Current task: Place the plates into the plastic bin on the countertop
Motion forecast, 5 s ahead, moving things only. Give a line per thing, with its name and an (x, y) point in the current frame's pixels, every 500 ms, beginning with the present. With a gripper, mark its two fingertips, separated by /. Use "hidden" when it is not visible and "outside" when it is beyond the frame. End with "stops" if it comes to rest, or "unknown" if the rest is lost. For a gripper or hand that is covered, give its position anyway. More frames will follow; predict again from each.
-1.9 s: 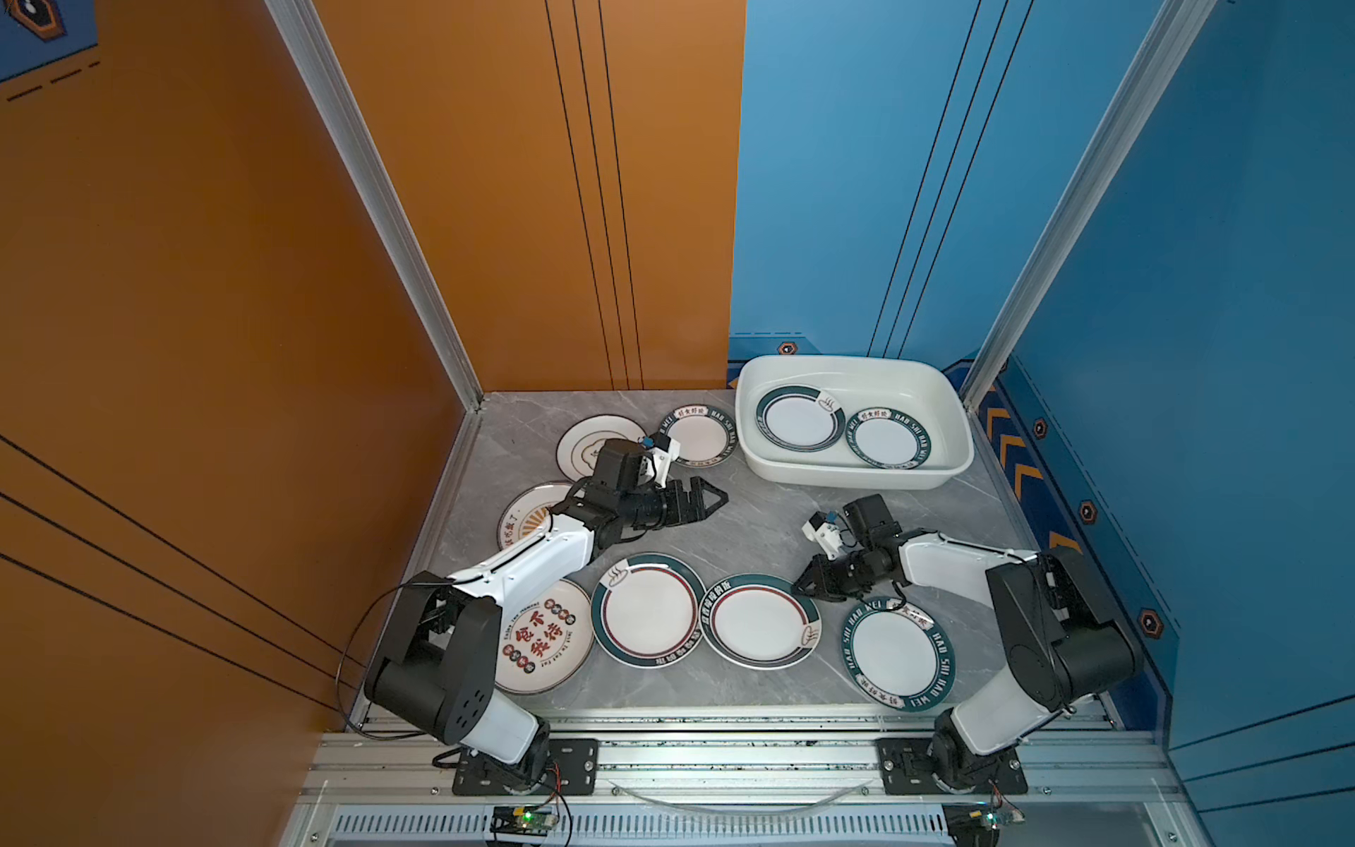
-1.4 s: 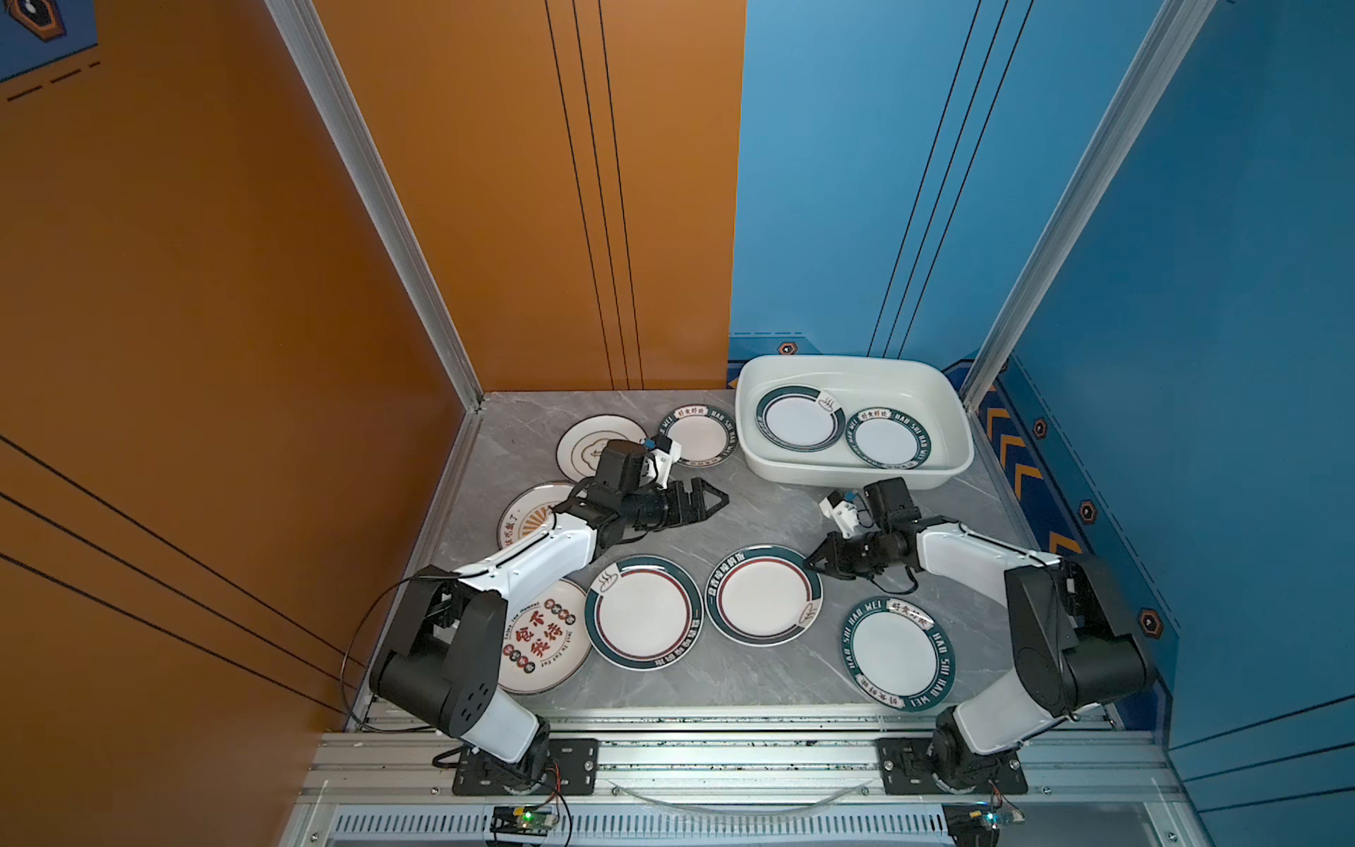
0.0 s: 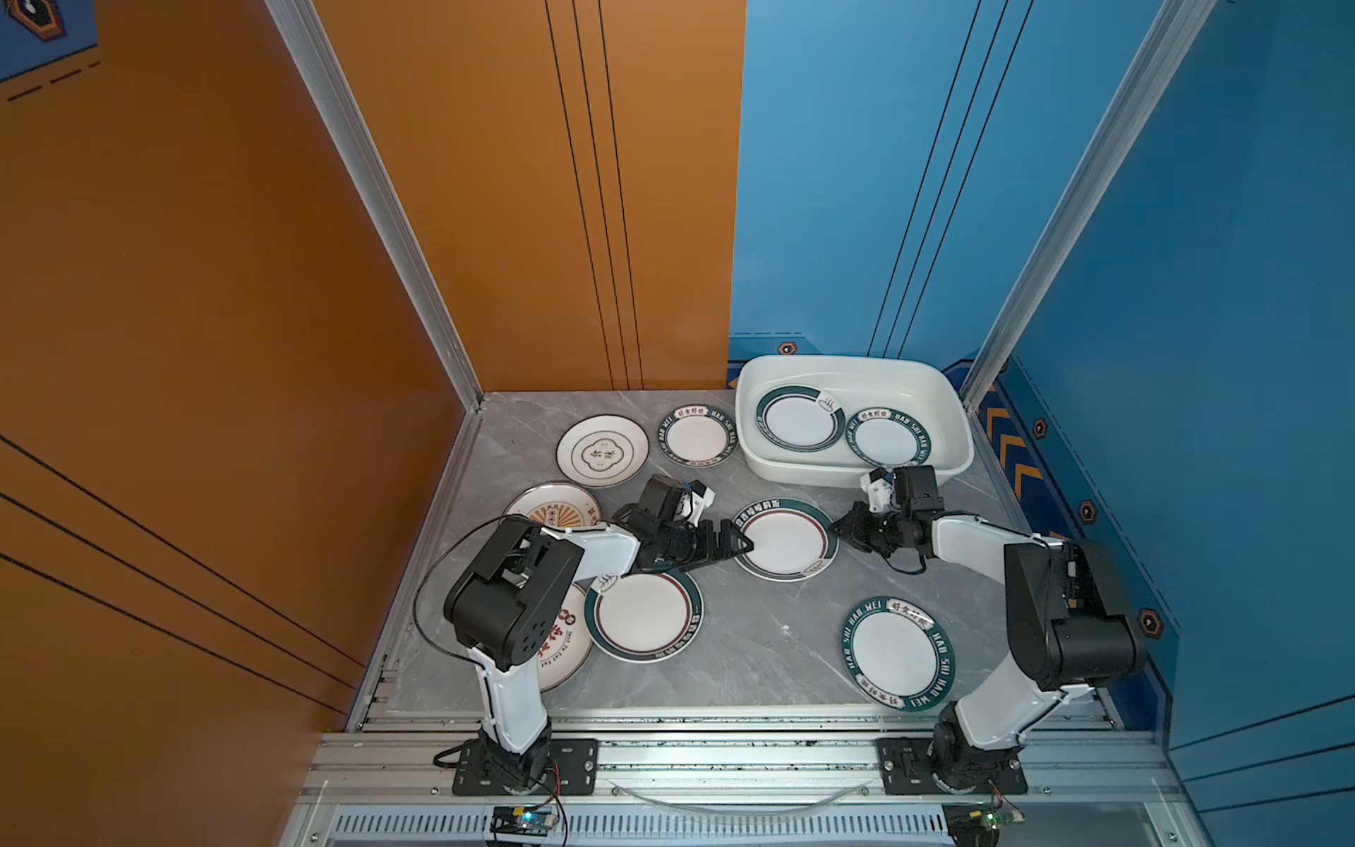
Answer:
green and red rimmed plate with lettering: (785, 540) (785, 538) (785, 535) (783, 534) (781, 532) (786, 528) (794, 521) (786, 507) (801, 462) (823, 409) (808, 415)
robot's left gripper: (719, 558)/(753, 547) (737, 556)/(762, 548) (747, 555)/(758, 551) (746, 551)/(751, 548) (745, 545)/(749, 543) (748, 540)/(750, 538) (755, 529)/(757, 528) (745, 531)/(760, 525) (723, 507)/(760, 507) (648, 503)/(687, 497) (631, 507)/(673, 505)
robot's right gripper: (831, 530)/(832, 531) (831, 528)/(832, 529) (830, 527)/(831, 528) (828, 532)/(829, 533) (827, 534)/(828, 535) (822, 535)/(828, 539) (809, 517)/(815, 522) (801, 511)/(803, 513) (823, 455)/(825, 457) (846, 404)/(848, 407) (825, 417)/(827, 420)

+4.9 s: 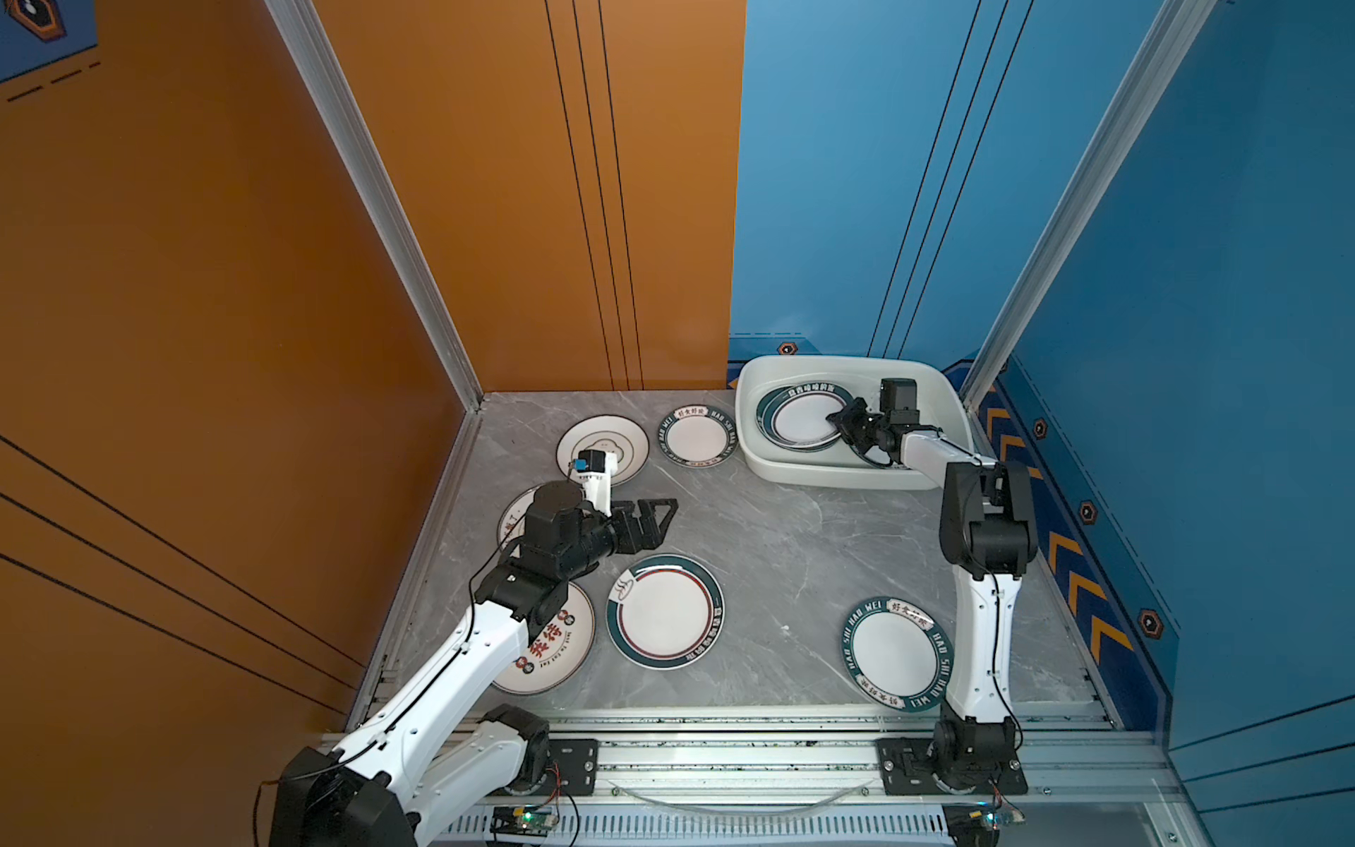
large green and red rimmed plate: (665, 610) (665, 610) (665, 610) (665, 610) (665, 610) (665, 610) (665, 610) (665, 610) (665, 610) (669, 605) (692, 578)
robot's right gripper: (829, 416)/(831, 420) (821, 414)/(823, 417) (810, 414)/(815, 423) (809, 417)/(821, 430) (820, 422)/(836, 434) (833, 412)/(852, 421) (801, 446)/(820, 453) (749, 569)/(766, 573) (717, 589)/(732, 594) (703, 603)/(708, 604) (734, 573)/(736, 573)

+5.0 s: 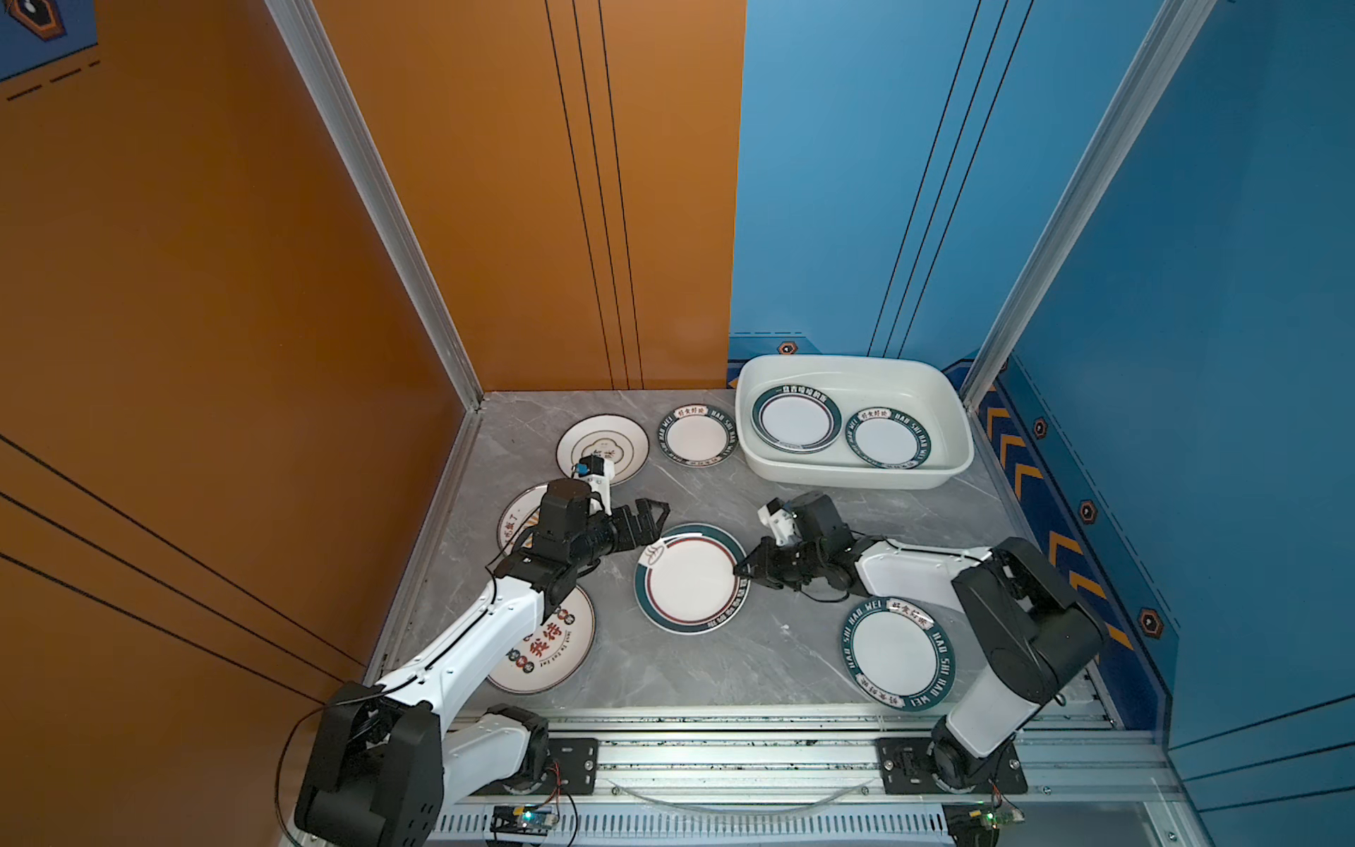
large green and red rimmed plate: (692, 578) (710, 545) (728, 513) (728, 515) (722, 508) (736, 496) (784, 438) (817, 409) (816, 417) stops
robot's left gripper: (627, 517)/(668, 509) (660, 521)/(693, 517) (690, 528)/(706, 526) (701, 527)/(707, 526) (700, 525)/(705, 523) (701, 528)/(716, 524) (685, 522)/(713, 520) (645, 517)/(683, 512) stops
robot's right gripper: (734, 573)/(736, 573) (778, 535)/(779, 536) (773, 516)/(774, 517) (763, 517)/(769, 523) (743, 510)/(746, 513) (745, 508)/(747, 510) (811, 437)/(814, 440) (844, 414)/(847, 417) (833, 422)/(835, 426) stops

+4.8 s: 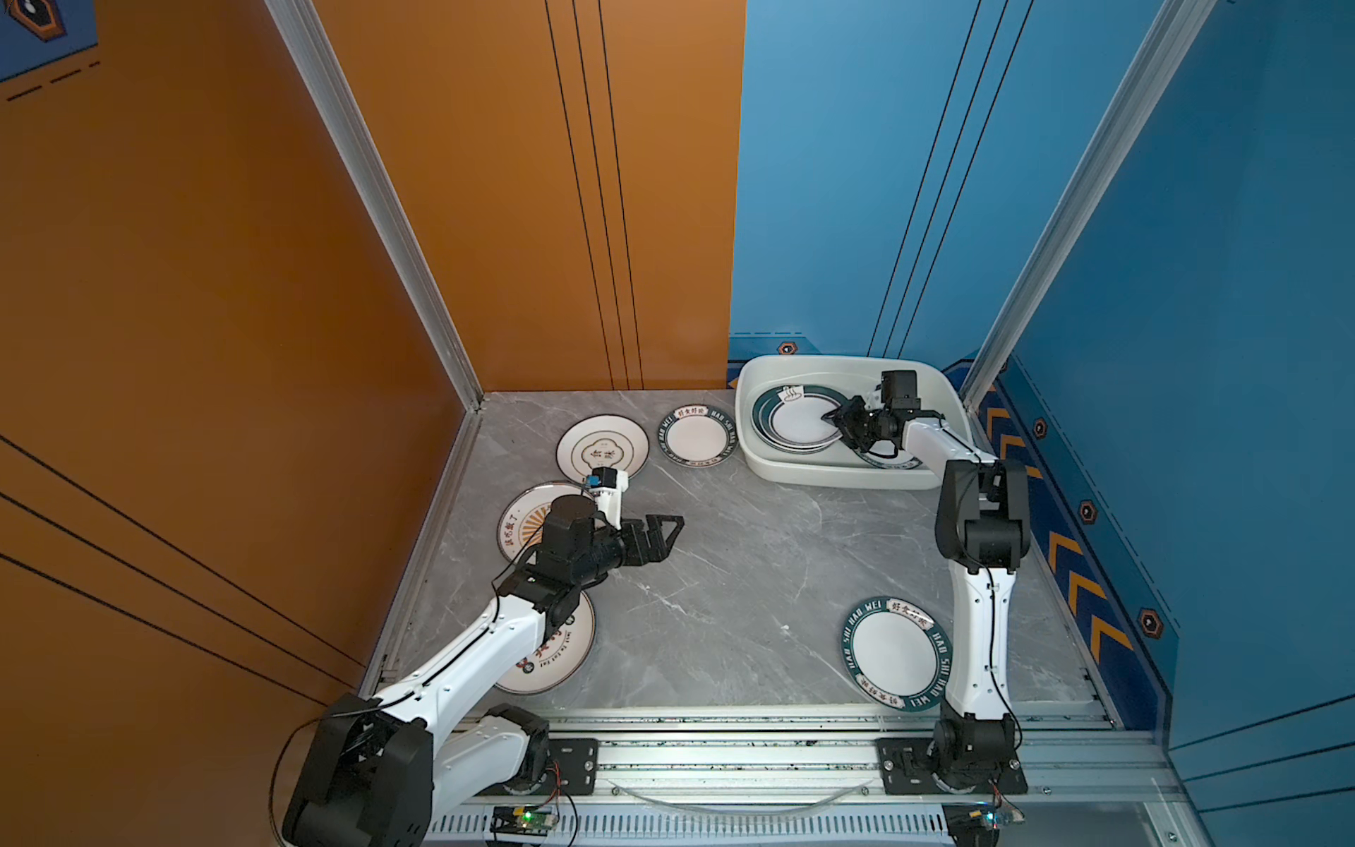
medium green rimmed plate with lettering: (896, 652) (896, 652) (896, 652) (896, 652) (896, 652) (896, 652) (896, 652) (896, 652) (896, 652) (894, 649) (841, 601)
robot's left gripper: (643, 523)/(681, 521) (649, 526)/(687, 525) (655, 530)/(692, 530) (678, 535)/(716, 539) (758, 560)/(796, 576) (814, 626)/(846, 638) (835, 624)/(862, 632) (845, 627)/(862, 631) (850, 629)/(856, 631) (857, 622)/(859, 623) (801, 576)/(803, 576)
robot's right gripper: (823, 416)/(831, 429) (832, 428)/(845, 439) (829, 428)/(843, 438) (824, 421)/(839, 430) (858, 413)/(874, 424) (897, 456)/(913, 469) (911, 468)/(928, 481) (910, 472)/(926, 485) (909, 478)/(924, 492) (906, 488)/(922, 502) (890, 495)/(906, 509)

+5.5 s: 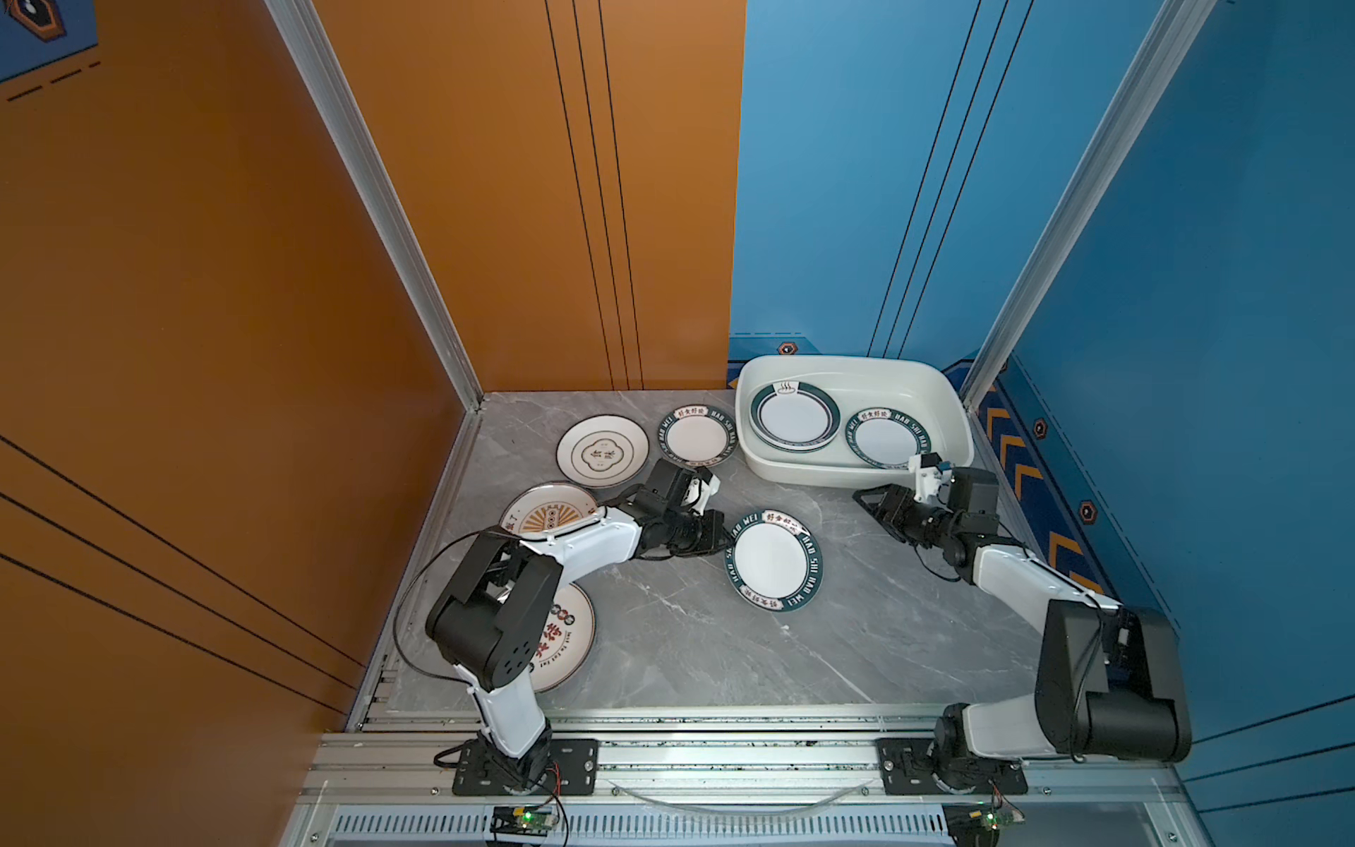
medium green rimmed plate with lettering: (773, 559) (745, 527) (743, 519) (739, 508) (763, 469) (832, 423) (896, 420) (904, 425) (904, 431) (900, 435) (893, 436)
robot's left gripper: (733, 543)/(734, 543) (703, 518)/(705, 517) (699, 509)/(701, 509) (697, 500)/(699, 499) (686, 500)/(704, 494) (653, 502)/(687, 488) (634, 505)/(671, 488) (632, 511)/(669, 494) stops
robot's right gripper: (854, 495)/(866, 507) (804, 499)/(813, 508) (771, 507)/(775, 512) (760, 508)/(762, 509) (771, 488)/(772, 489) (853, 420)/(855, 422) (921, 423)/(923, 426) (922, 421)/(925, 424) (919, 433)/(921, 436) (921, 436)/(931, 449) (924, 437)/(936, 450)

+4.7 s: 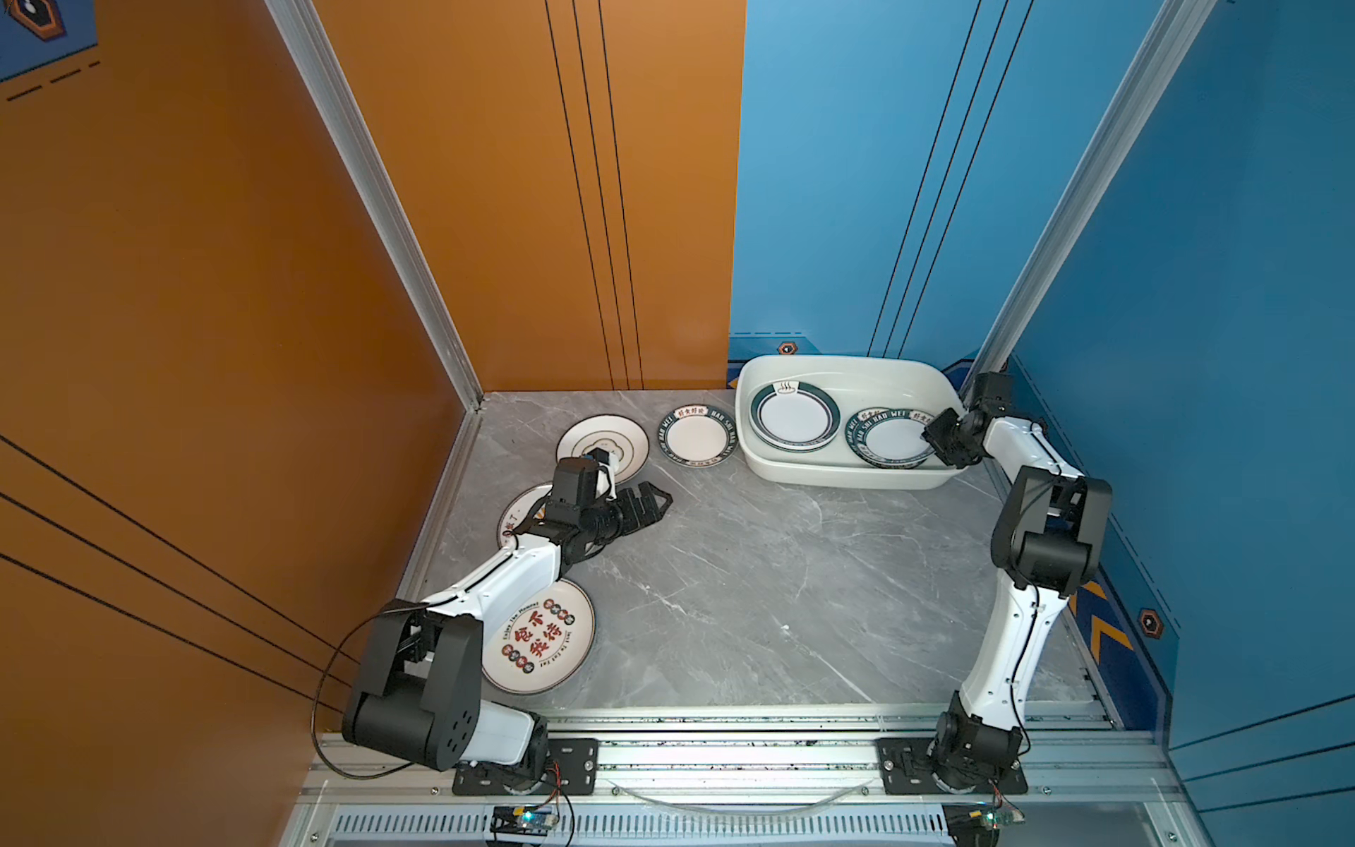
small green rimmed plate with lettering: (697, 436) (697, 436) (697, 436) (697, 436) (697, 436) (697, 436) (697, 436) (697, 437) (688, 449) (667, 470) (687, 485)
robot's left gripper: (633, 516)/(670, 499) (633, 516)/(670, 499) (635, 518)/(671, 501) (651, 515)/(687, 491) (663, 492)/(684, 473) (672, 472)/(684, 459) (672, 460)/(678, 454) (673, 455)/(674, 454) (653, 462)/(655, 461) (633, 484)/(635, 483) (642, 489)/(644, 487)
robot's right gripper: (923, 436)/(934, 449) (924, 437)/(936, 450) (919, 440)/(932, 453) (915, 419)/(929, 432) (910, 432)/(924, 444) (904, 431)/(918, 443) (898, 431)/(912, 444) (891, 434)/(905, 447) (883, 436)/(896, 448) (818, 425)/(831, 437) (771, 467)/(781, 478)

